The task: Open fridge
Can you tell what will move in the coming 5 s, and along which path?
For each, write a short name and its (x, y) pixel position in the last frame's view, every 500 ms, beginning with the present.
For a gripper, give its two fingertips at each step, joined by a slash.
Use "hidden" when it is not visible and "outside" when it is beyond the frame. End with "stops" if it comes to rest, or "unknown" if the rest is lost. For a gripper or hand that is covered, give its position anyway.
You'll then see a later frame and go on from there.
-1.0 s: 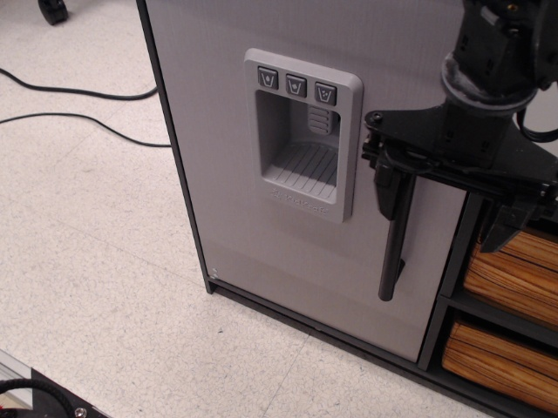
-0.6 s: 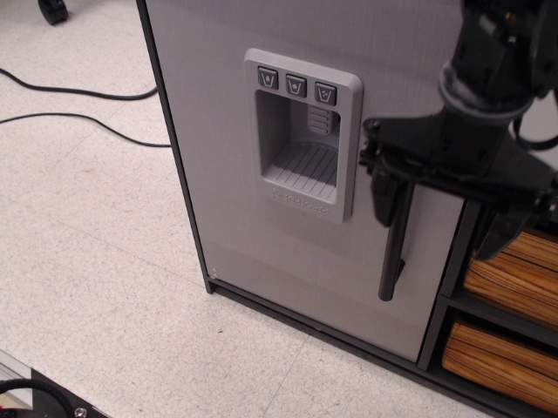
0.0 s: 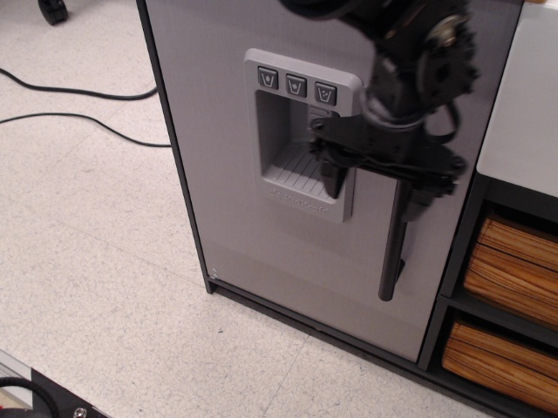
gray toy fridge door with black handle: (321, 164) (321, 164) (321, 164) (319, 165) (310, 174) (301, 183) (301, 183) (304, 182) (305, 181) (304, 182) (296, 186)
black robot gripper: (334, 199)/(407, 221) (344, 183)/(411, 207) (382, 170)/(446, 194) (387, 170)/(417, 184) (357, 186)/(385, 201) (328, 202)/(353, 218) (300, 245)/(356, 275) (351, 269)/(423, 305) (455, 273)/(528, 310) (457, 218)/(527, 248) (418, 193)/(484, 221)

